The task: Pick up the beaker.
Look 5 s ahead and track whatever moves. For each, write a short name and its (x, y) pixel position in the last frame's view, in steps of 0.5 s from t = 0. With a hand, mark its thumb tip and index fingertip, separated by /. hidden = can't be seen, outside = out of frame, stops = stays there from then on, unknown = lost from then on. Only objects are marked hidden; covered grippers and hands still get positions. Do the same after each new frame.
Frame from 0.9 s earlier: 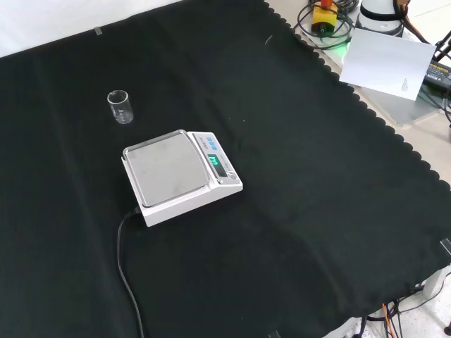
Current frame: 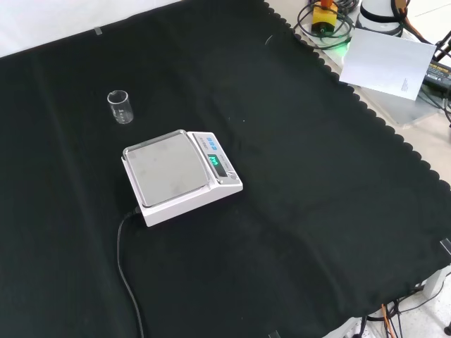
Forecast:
white robot hand: outside (225, 16)/(187, 8) (205, 40)/(170, 32) (186, 65)/(154, 57) (164, 72)/(133, 65) (147, 77)/(117, 72) (133, 87)/(105, 82) (128, 93)/(102, 89) (133, 99)/(94, 94) (139, 106)/(101, 103) (138, 105)/(112, 107)

